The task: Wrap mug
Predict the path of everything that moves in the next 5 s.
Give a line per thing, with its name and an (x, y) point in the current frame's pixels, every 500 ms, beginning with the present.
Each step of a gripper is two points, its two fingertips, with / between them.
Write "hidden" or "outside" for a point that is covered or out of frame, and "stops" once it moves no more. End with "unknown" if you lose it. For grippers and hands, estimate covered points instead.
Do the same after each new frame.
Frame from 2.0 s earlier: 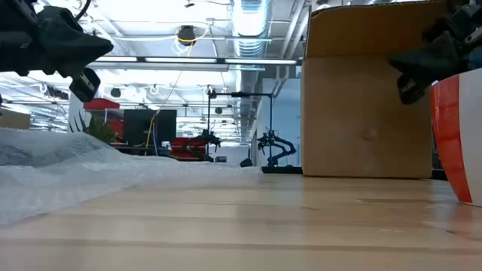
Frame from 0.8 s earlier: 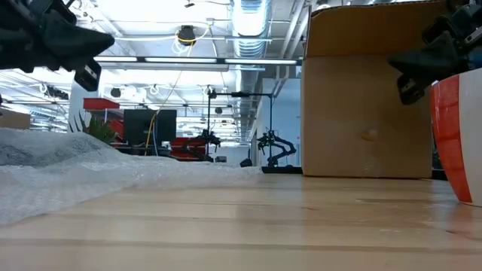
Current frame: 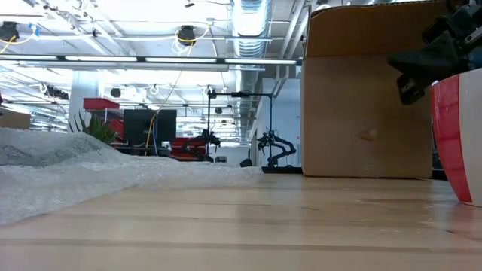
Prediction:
red and white mug: (480, 137) (480, 137) (480, 137) (480, 137) (473, 130) (455, 111) (438, 94) (424, 81) (410, 68) (364, 87) (317, 105)
left gripper: outside outside outside outside (434, 110)/(452, 77) (412, 107)/(429, 81) (397, 95)/(413, 77) (411, 52)/(427, 38) (426, 9)/(441, 0) (365, 28)/(375, 15) (304, 46)/(308, 31)

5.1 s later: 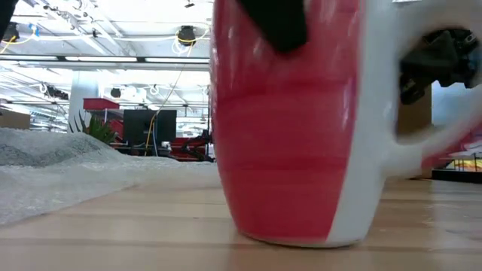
bubble wrap sheet: (113, 160) (113, 160) (113, 160) (113, 160) (113, 160) (113, 160) (113, 160) (154, 132) (294, 102) (363, 120) (365, 160)
bubble wrap sheet: (53, 175) (53, 175) (53, 175) (53, 175) (53, 175) (53, 175) (53, 175) (56, 176) (60, 176) (60, 176) (36, 163)
left gripper: (292, 50)/(295, 34) outside outside (92, 13)/(87, 9) outside (190, 73)/(245, 69) (197, 186)/(252, 183) (245, 68)/(249, 68) outside (194, 153)/(197, 149) (131, 173)/(135, 170)
right gripper: (388, 61)/(389, 58) (388, 61)/(389, 58) (400, 55)/(401, 52) outside outside outside (480, 51)/(476, 36) outside outside (461, 54)/(464, 51) (455, 101)/(459, 98)

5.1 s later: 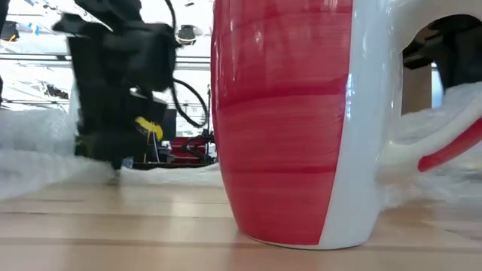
red and white mug: (307, 111) (307, 111) (307, 111) (309, 105) (319, 70) (329, 36) (343, 82) (343, 124) (331, 126) (314, 123) (289, 128)
bubble wrap sheet: (361, 169) (361, 179) (363, 182) (369, 193) (369, 193) (369, 193) (369, 193) (369, 193) (365, 195) (347, 200) (331, 206)
bubble wrap sheet: (30, 160) (36, 164) (45, 172) (45, 172) (45, 172) (45, 172) (45, 172) (46, 173) (48, 175) (39, 168) (28, 159)
left gripper: (115, 178)/(119, 175) (135, 120)/(138, 116) (167, 47)/(170, 43) (170, 78)/(174, 73) (189, 86)/(193, 82) (208, 94)/(212, 90) (175, 145)/(180, 141) (164, 167)/(168, 163) (174, 159)/(179, 155) (138, 177)/(143, 175) (121, 150)/(125, 147)
right gripper: (454, 113)/(458, 110) (452, 113)/(456, 108) (446, 46)/(450, 42) outside outside (359, 20)/(348, 11) (370, 76)/(358, 66) (368, 121)/(356, 109) (347, 122)/(337, 111) (326, 117)/(318, 107) (303, 120)/(297, 109)

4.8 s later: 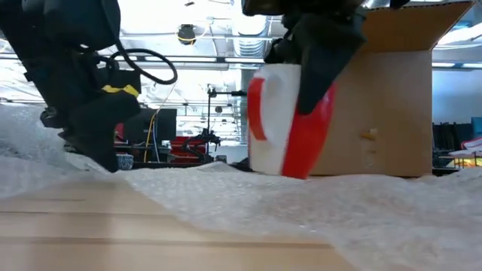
red and white mug: (290, 122) (287, 137) (286, 137) (284, 137) stops
bubble wrap sheet: (331, 205) (331, 207) (331, 207) (321, 202) (311, 197) (301, 192) (307, 165) (309, 150) (302, 156) (297, 162) (297, 162)
bubble wrap sheet: (26, 158) (32, 161) (32, 161) (36, 166) (41, 172) (45, 177) (47, 180) stops
left gripper: (112, 172)/(117, 169) (135, 117)/(139, 114) (133, 144)/(143, 140) (157, 128)/(165, 125) (182, 112)/(187, 109) (206, 96)/(209, 94) outside outside outside (166, 11)/(169, 0) (182, 39)/(190, 5)
right gripper: (303, 114)/(297, 104) (304, 129)/(297, 117) (305, 84)/(295, 78) (325, 67)/(317, 54) (346, 50)/(339, 31) (366, 32)/(361, 8) outside outside outside (371, 107)/(375, 102) (403, 142)/(398, 135)

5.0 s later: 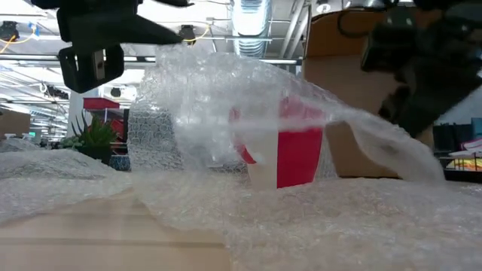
red and white mug: (281, 136) (281, 136) (281, 136) (281, 136) (281, 136) (279, 136) (277, 136) (287, 136) (296, 136) (311, 136) (340, 138)
bubble wrap sheet: (297, 162) (297, 162) (296, 162) (291, 149) (305, 132) (306, 128) (305, 128) (313, 128) (321, 128) (328, 127) (332, 127)
left gripper: (182, 39)/(190, 5) (167, 56)/(180, 17) (157, 105)/(177, 50) (213, 42)/(208, 8) outside outside outside outside outside outside outside
right gripper: (403, 142)/(398, 135) (426, 162)/(411, 157) (423, 162)/(413, 151) (405, 157)/(399, 151) (403, 155)/(397, 149) (401, 142)/(397, 136) (399, 124)/(395, 119) (407, 127)/(403, 122) (415, 130)/(411, 124) (430, 129)/(426, 123) (465, 110)/(461, 105)

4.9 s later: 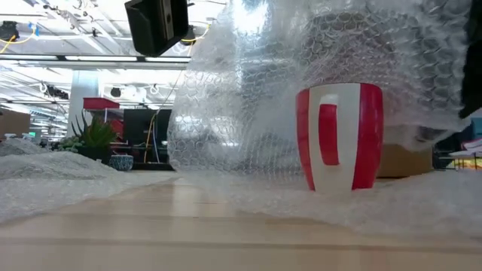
bubble wrap sheet: (331, 124) (336, 138) (340, 149) (351, 149) (353, 148) (346, 146) (352, 144) (363, 142) (359, 135) (353, 134) (360, 145)
right gripper: (463, 117)/(459, 111) (472, 84)/(472, 79) (480, 64)/(480, 60) outside outside outside (361, 51)/(349, 43) (352, 80)/(334, 75) (344, 76)/(333, 72) (338, 77)/(330, 72) (346, 91)/(337, 86)

